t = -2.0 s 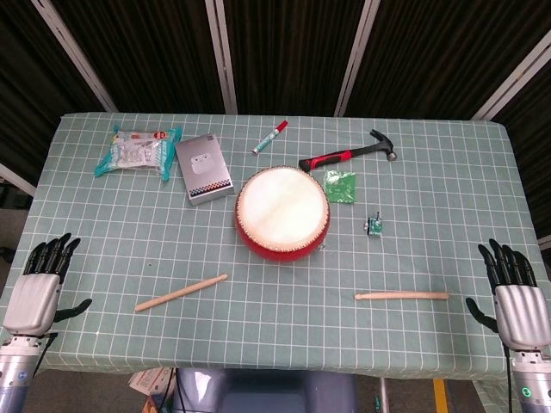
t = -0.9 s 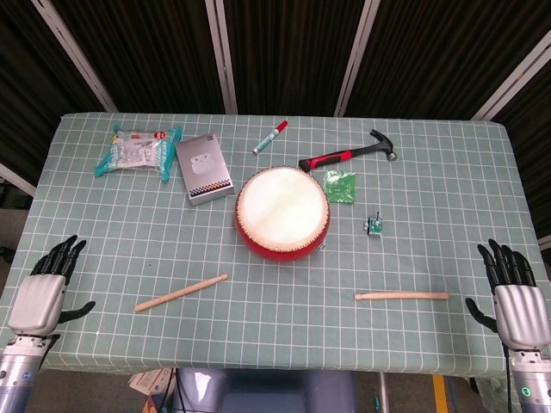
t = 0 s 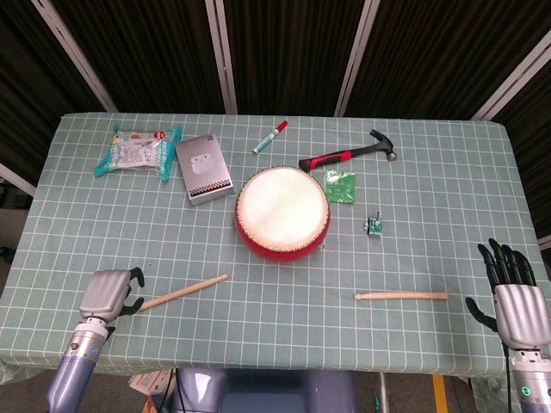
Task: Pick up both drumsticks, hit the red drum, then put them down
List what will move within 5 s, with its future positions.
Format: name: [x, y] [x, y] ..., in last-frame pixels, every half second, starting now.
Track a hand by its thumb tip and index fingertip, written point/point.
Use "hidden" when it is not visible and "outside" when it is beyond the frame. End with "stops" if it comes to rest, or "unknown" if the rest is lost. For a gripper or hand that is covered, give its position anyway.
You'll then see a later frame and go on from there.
wooden drumstick: [181, 293] [181, 293] [181, 293] [181, 293] [182, 291] [183, 278] [166, 250] [159, 242] stops
left robot hand: [142, 299]/[142, 286] [151, 298]/[151, 285] [157, 301]/[156, 289] [158, 304]/[158, 293] [157, 300]/[156, 292] [153, 281]/[153, 272] [132, 252]/[132, 244] [125, 245]/[125, 237] stops
right robot hand: [467, 298]/[479, 244] [467, 298]/[479, 244] [467, 299]/[479, 245] [467, 299]/[479, 245] [466, 299]/[478, 245] [465, 297]/[477, 244] [456, 292]/[464, 244] [436, 287]/[434, 266] [427, 296]/[426, 279] [436, 297]/[437, 281] [431, 300]/[431, 285]

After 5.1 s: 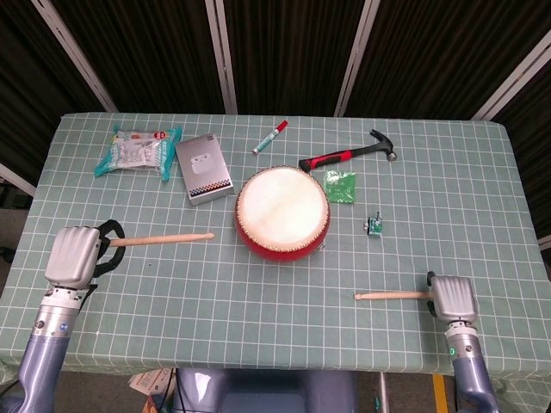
wooden drumstick: [156, 240] [155, 240] [154, 239] [153, 235] [156, 220] [160, 196] [157, 185] [152, 180] [148, 176] [145, 177] [169, 177]
wooden drumstick: [402, 295] [402, 295] [399, 291] [398, 280] [413, 252] [406, 220] [380, 203] [363, 187] [341, 197] [342, 199] [383, 160]
left robot hand: [122, 244]/[122, 237] [122, 244]/[122, 237] [121, 244]/[121, 236] [119, 240]/[119, 232] [122, 226]/[121, 217] [127, 203]/[125, 195] [125, 194]/[124, 186] [121, 190]/[119, 182] [117, 188]/[115, 179] [115, 188]/[113, 179] [136, 185]/[136, 177]
right robot hand: [430, 301]/[430, 286] [429, 301]/[429, 289] [428, 297]/[428, 288] [430, 287]/[431, 279] [447, 263]/[449, 254] [437, 234]/[441, 225] [411, 216]/[414, 207] [393, 201]/[397, 193] [371, 206]/[374, 198] [375, 204]/[377, 196] [415, 174]/[420, 165]

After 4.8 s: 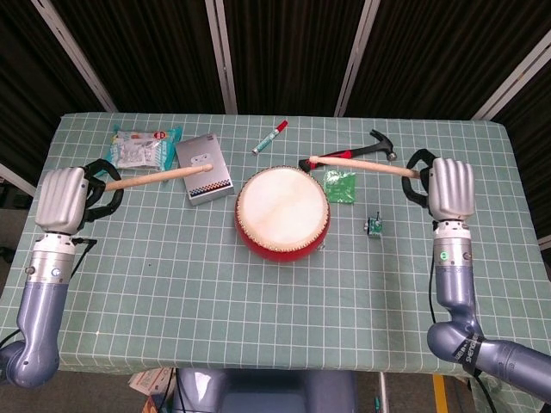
wooden drumstick: [152, 178] [195, 176] [232, 180] [226, 199] [220, 185] [187, 179] [176, 177] [176, 176] [180, 182] [210, 182] [220, 198]
wooden drumstick: [371, 166] [400, 151] [416, 152] [428, 150] [424, 160] [399, 176] [376, 193] [368, 226] [400, 182] [418, 175] [431, 174]
left robot hand: [120, 188]/[119, 180] [161, 181]/[161, 173] [197, 183]/[199, 175] [192, 200]/[195, 191] [186, 189]/[187, 180] [156, 186]/[155, 178] [146, 185]/[144, 176] [146, 185]/[144, 176] [149, 189]/[148, 181] [176, 186]/[176, 177] [188, 202]/[190, 192]
right robot hand: [405, 176]/[409, 168] [431, 169]/[437, 161] [449, 166]/[455, 157] [458, 167]/[464, 159] [457, 173]/[462, 165] [433, 186]/[437, 177] [406, 203]/[409, 194] [402, 223]/[399, 211] [434, 192]/[437, 183] [448, 189]/[452, 181] [462, 188]/[467, 180]

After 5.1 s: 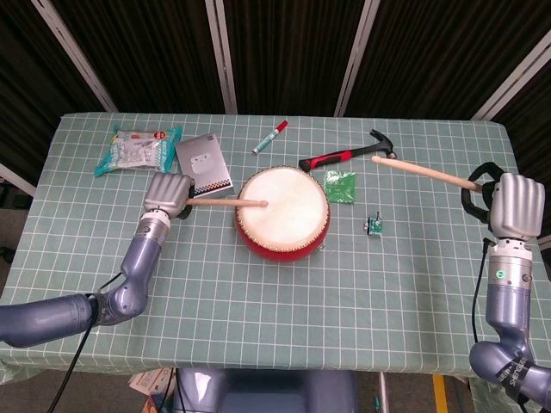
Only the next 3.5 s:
wooden drumstick: [220, 202] [236, 188] [184, 233] [170, 263] [178, 268] [190, 268] stops
wooden drumstick: [434, 174] [439, 178] [427, 214] [427, 254] [425, 273] [424, 290] [421, 294] [421, 294]
left robot hand: [189, 206]/[192, 195] [201, 189]/[202, 181] [154, 235]/[154, 226] [138, 265]/[139, 257] [147, 270]/[148, 262] [157, 286]/[159, 259] [152, 292]/[159, 238] [104, 299]/[96, 237]
right robot hand: [465, 188]/[470, 180] [469, 194]/[474, 185] [461, 222]/[465, 214] [460, 260]/[462, 252] [459, 277]/[460, 269] [465, 286]/[464, 272] [473, 292]/[470, 248] [487, 291]/[509, 234]

